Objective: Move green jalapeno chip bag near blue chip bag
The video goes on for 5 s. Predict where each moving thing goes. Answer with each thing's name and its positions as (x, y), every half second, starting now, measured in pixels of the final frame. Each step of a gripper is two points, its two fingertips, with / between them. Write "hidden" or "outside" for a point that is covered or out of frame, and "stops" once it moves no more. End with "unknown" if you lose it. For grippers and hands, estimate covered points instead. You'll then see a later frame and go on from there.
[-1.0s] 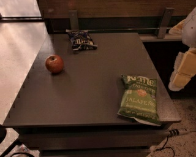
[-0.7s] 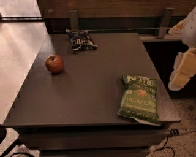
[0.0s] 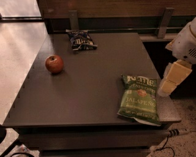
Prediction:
green jalapeno chip bag: (140, 99) (140, 99) (140, 99) (139, 99) (139, 98) (139, 98) (139, 97) (139, 96) (139, 96) (139, 93) (139, 79)
robot gripper: (162, 94)/(166, 48) (151, 99)/(160, 57) (139, 104)/(153, 66) (128, 108)/(144, 75) (121, 113)/(137, 83) (121, 110)/(133, 89) (121, 106)/(128, 95) (121, 104)/(125, 99) (121, 103)/(125, 99) (122, 99)/(126, 95) (122, 84)/(126, 79)

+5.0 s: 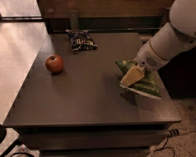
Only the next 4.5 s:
green jalapeno chip bag: (139, 79) (136, 62) (132, 48) (130, 40) (126, 35) (119, 30) (115, 25) (113, 24) (112, 25) (112, 26)
robot gripper: (122, 84)/(126, 79) (120, 67)/(124, 62) (117, 53)/(120, 48) (116, 45)/(119, 41) (113, 40)/(116, 35) (108, 33)/(111, 30) (104, 28)/(107, 25) (102, 27)/(105, 24) (102, 27)/(105, 25) (101, 28)/(104, 25)

